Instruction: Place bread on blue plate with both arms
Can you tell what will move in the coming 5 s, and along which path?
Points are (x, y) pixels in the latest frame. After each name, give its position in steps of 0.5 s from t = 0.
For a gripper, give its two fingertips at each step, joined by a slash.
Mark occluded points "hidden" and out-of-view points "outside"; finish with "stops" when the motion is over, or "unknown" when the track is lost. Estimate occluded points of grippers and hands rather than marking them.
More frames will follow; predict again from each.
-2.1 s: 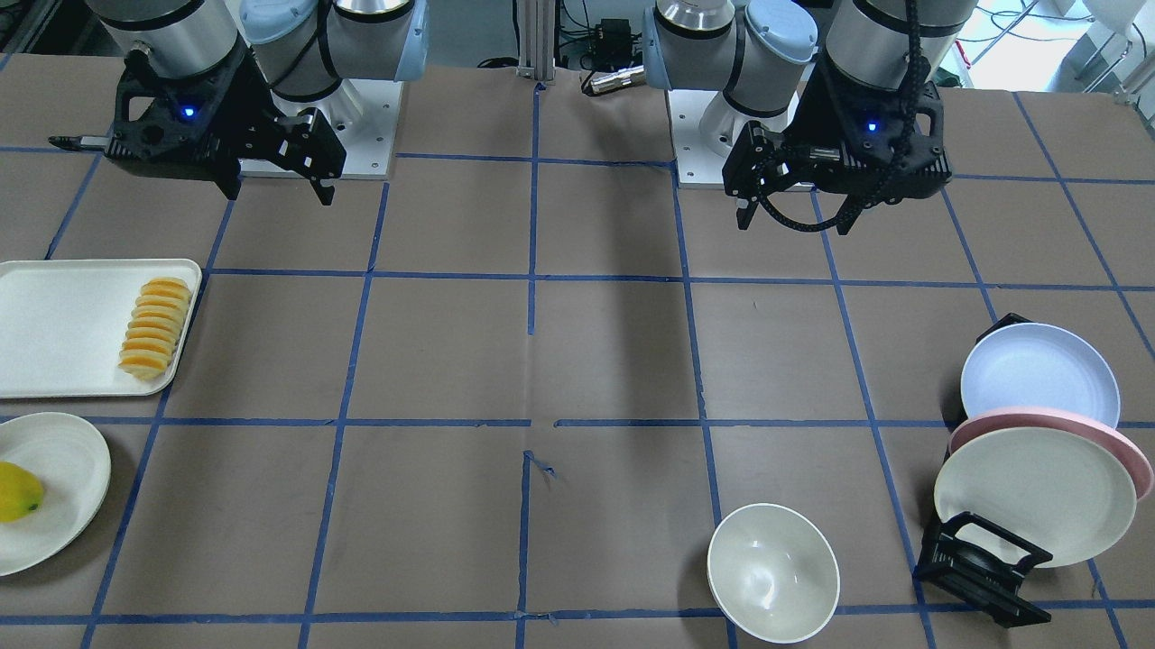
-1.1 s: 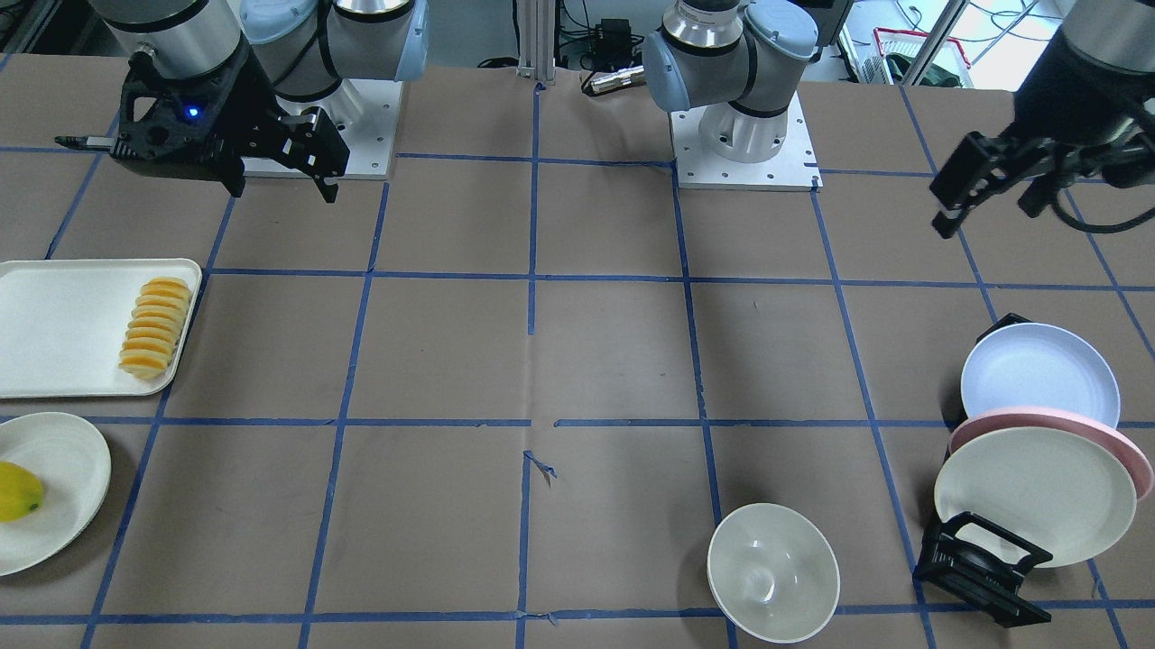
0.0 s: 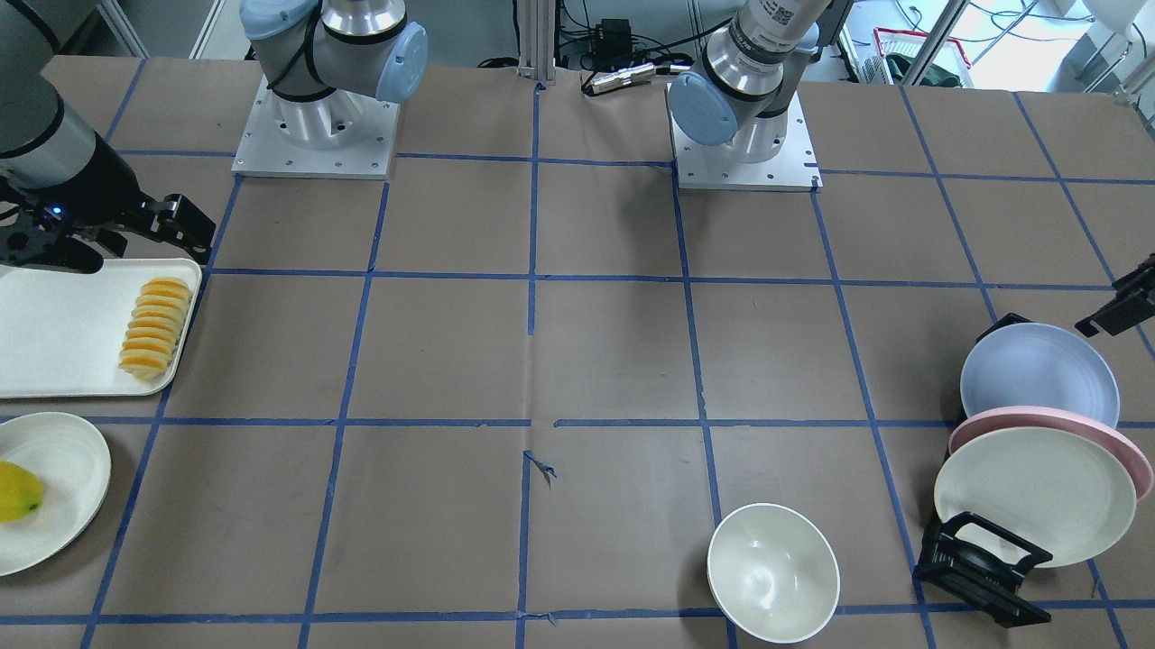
ridged yellow bread loaf: (155, 326) (155, 326) (155, 326) (155, 326) (155, 326) (155, 326) (152, 322) (144, 314) (144, 303) (151, 290) (209, 302)
blue plate: (1039, 380) (1039, 380) (1039, 380) (1039, 380) (1039, 380) (1039, 377) (1047, 352) (1048, 306) (956, 299) (788, 324) (685, 350)
robot's left gripper: (1116, 291)/(1083, 329) (1107, 321)/(1072, 354) (1098, 330)/(1063, 361) (1085, 337)/(1063, 357) (1074, 347)/(1068, 353) (1074, 350)/(1074, 350) (1106, 330)/(1106, 330) (1129, 267)/(1129, 267) (1043, 233)/(1043, 233) (859, 299)/(859, 299) (693, 349)/(693, 349)
robot's right gripper: (209, 258)/(131, 250) (204, 278)/(130, 273) (165, 302)/(95, 300) (157, 329)/(91, 327) (166, 336)/(103, 335) (169, 337)/(113, 337) (168, 334)/(132, 334) (152, 328)/(146, 328) (123, 306)/(116, 306) (142, 299)/(135, 299) (217, 310)/(211, 310)

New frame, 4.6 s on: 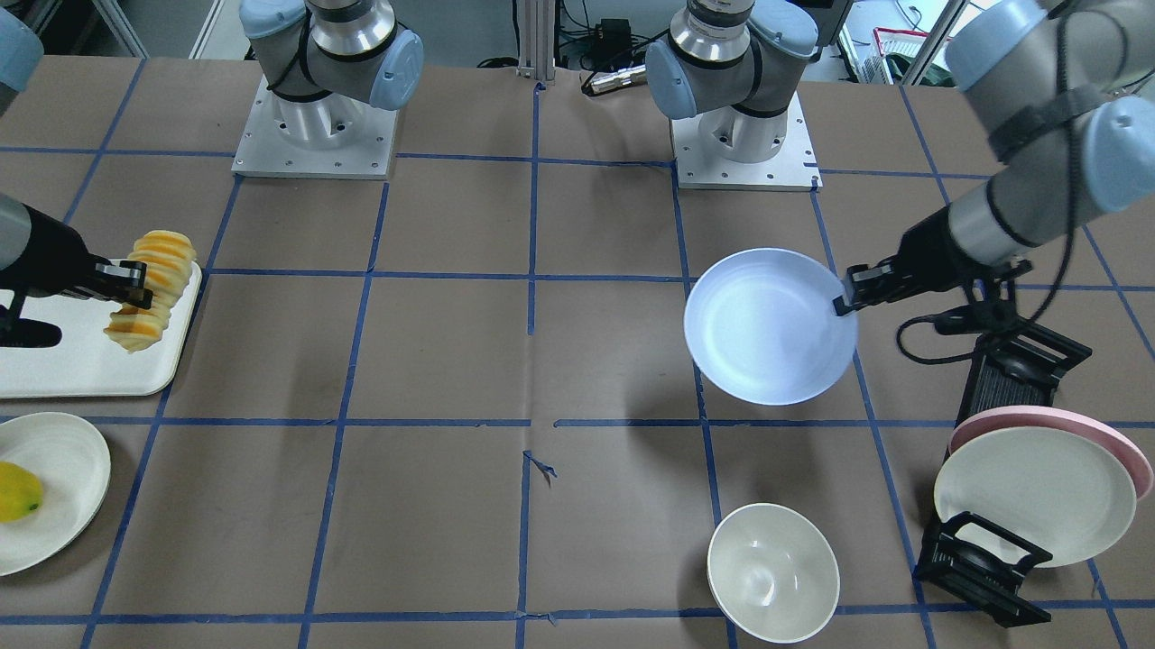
ridged yellow bread loaf: (152, 288) (216, 304) (280, 319) (368, 336) (453, 355) (501, 373) (525, 383) stops
blue plate: (771, 326) (675, 352) (580, 379) (533, 392) stops
robot's left gripper: (841, 306)/(841, 306) (679, 352)/(679, 352) (611, 365)/(611, 365) (597, 368)/(579, 370) (666, 375)/(607, 379) (729, 316)/(658, 315) (809, 241)/(724, 237) (828, 243)/(740, 238) stops
robot's right gripper: (148, 300)/(142, 300) (225, 311)/(218, 311) (280, 324)/(273, 324) (372, 346)/(365, 347) (472, 360)/(465, 360) (530, 382)/(524, 382) (534, 386)/(525, 386) (552, 383)/(506, 384) (526, 380)/(455, 378) (401, 316)/(323, 310) (318, 234)/(234, 226)

